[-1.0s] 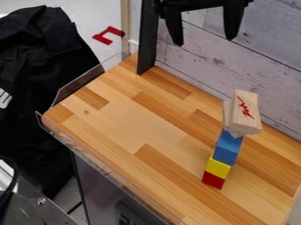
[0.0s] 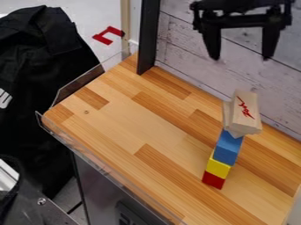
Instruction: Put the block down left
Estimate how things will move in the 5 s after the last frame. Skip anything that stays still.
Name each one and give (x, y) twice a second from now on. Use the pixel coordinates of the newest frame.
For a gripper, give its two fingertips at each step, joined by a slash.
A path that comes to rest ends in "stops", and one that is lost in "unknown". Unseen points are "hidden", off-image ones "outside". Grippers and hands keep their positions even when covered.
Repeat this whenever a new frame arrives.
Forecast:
wooden block with red writing: (245, 110) (245, 110) (245, 110) (245, 110) (245, 110) (245, 110) (245, 110) (244, 106) (238, 93) (192, 68) (159, 89)
black robot gripper: (215, 59)/(267, 59) (220, 70)/(270, 75) (223, 83)/(272, 92) (225, 92)/(274, 103) (223, 100)/(273, 110) (222, 108)/(270, 119) (224, 113)/(265, 123) (228, 112)/(259, 118) (222, 97)/(253, 102) (177, 76)/(207, 75) (149, 99)/(172, 90)

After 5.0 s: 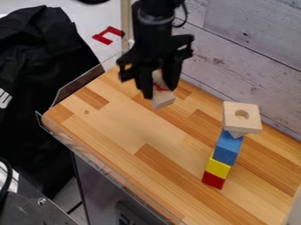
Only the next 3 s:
wooden block with red writing: (159, 89) (155, 111) (156, 124) (155, 127) (152, 128) stops
black robot gripper: (149, 99)/(172, 90) (151, 122)/(168, 107) (156, 135)/(169, 119) (155, 137)/(168, 123) (149, 141)/(166, 124) (148, 110)/(174, 93) (157, 86)/(191, 75)

